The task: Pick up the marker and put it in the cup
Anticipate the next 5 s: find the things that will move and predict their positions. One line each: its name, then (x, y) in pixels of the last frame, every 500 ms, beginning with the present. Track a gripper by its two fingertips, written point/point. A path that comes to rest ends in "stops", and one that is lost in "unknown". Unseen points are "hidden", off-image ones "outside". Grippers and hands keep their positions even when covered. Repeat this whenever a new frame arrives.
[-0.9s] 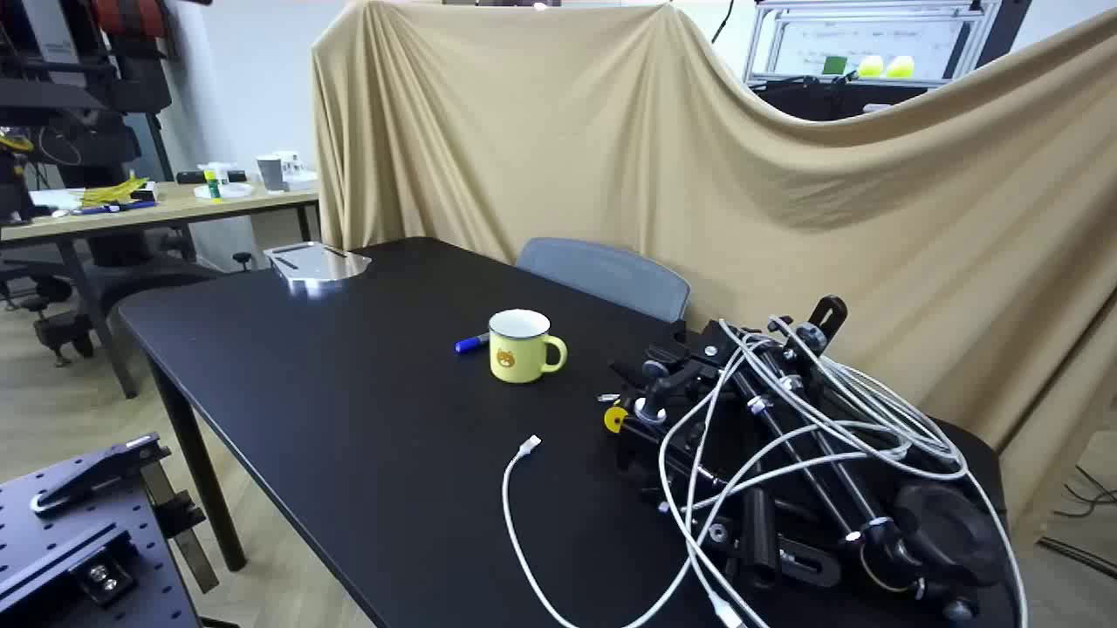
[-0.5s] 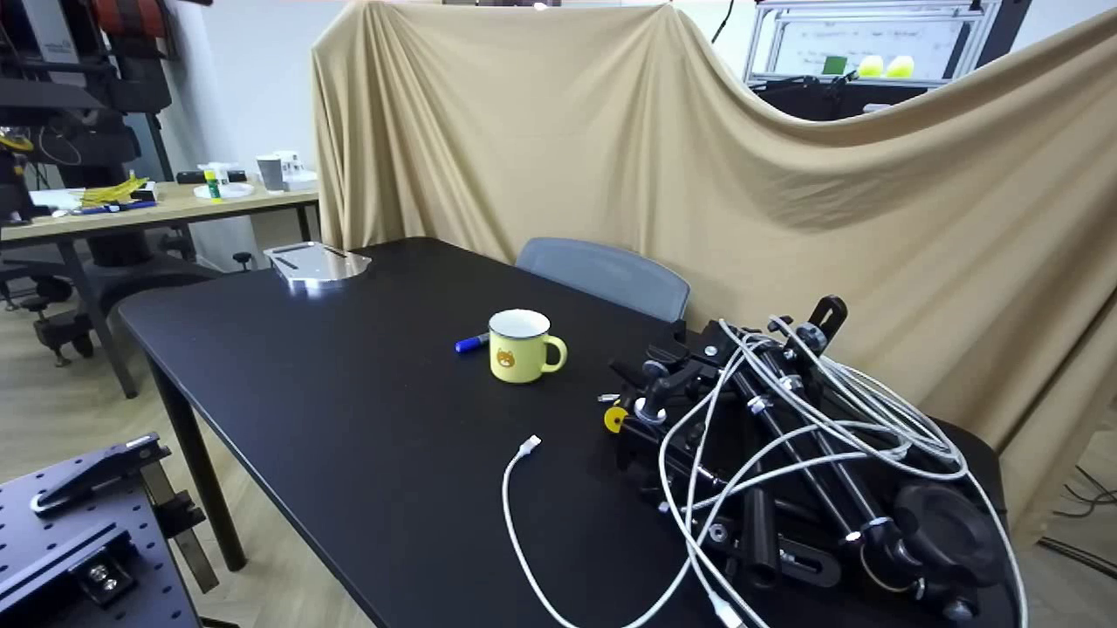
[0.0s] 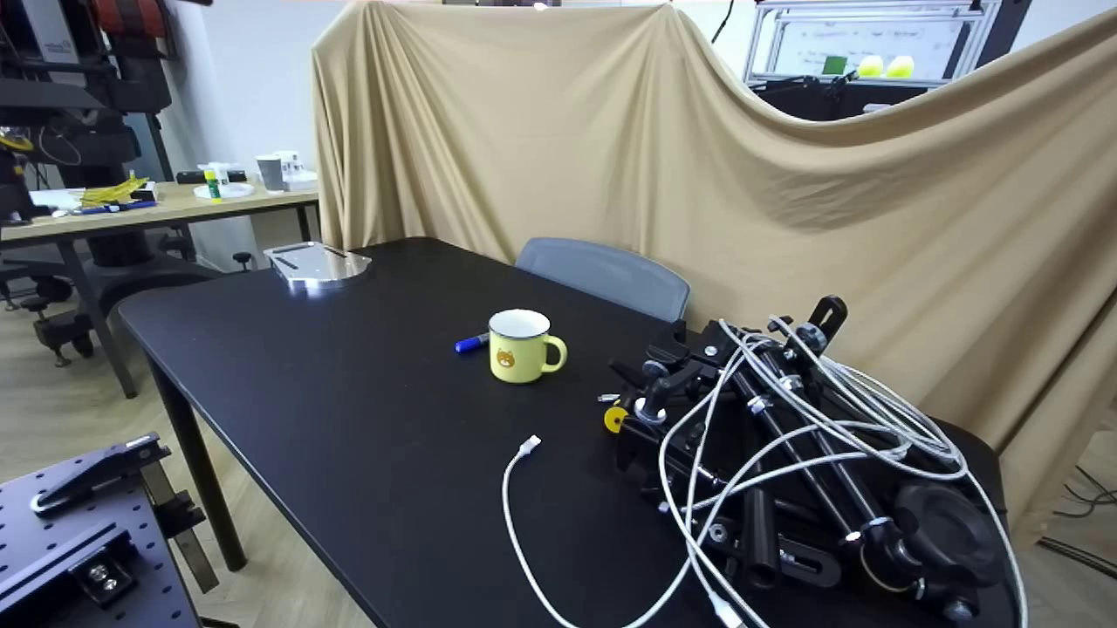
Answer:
black robot gripper: outside (365, 38)/(421, 23) (429, 92)/(481, 93) (429, 128)/(476, 136) (429, 166)/(471, 180) (429, 206)/(468, 223) (429, 246)/(464, 265) (438, 278)/(469, 300) (446, 298)/(465, 320) (455, 309)/(473, 333) (465, 319)/(482, 345)

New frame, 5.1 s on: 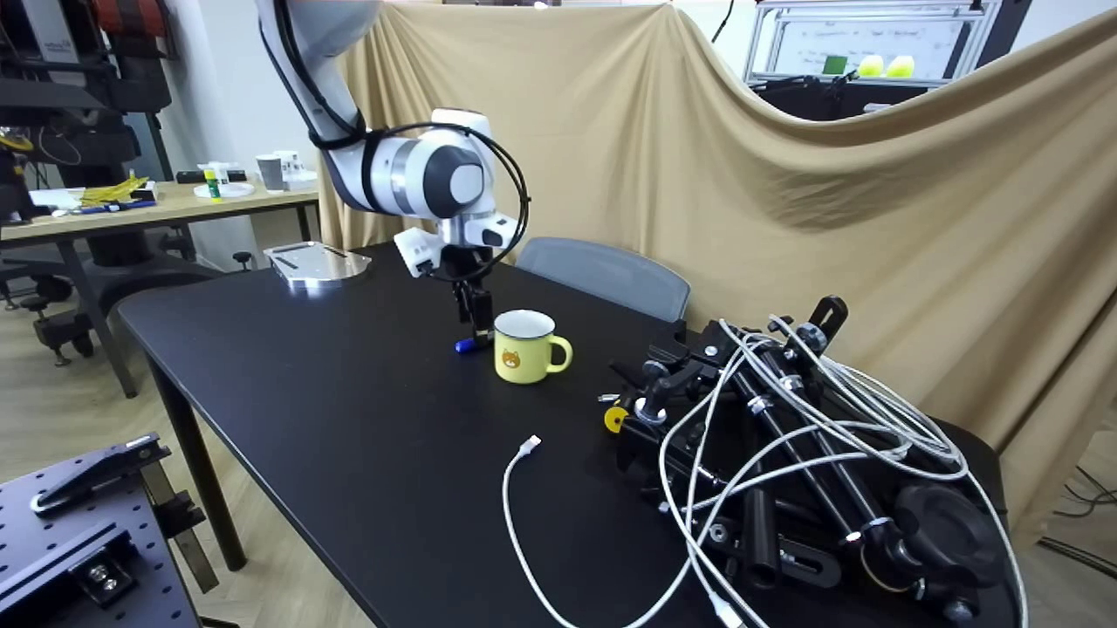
marker with blue cap: (489, 338) (489, 339) (490, 340) (455, 297) (419, 253) (425, 220) (424, 227) (449, 238) (475, 255) (494, 273) (501, 288)
black robot gripper: (466, 321)/(483, 347) (470, 329)/(483, 351) (477, 342)/(480, 349) (440, 298)/(444, 304) (403, 255)/(408, 260) (408, 217)/(413, 224) (407, 224)/(412, 231) (433, 232)/(439, 239) (459, 248)/(466, 255) (480, 268)/(485, 275) (489, 282)/(494, 289)

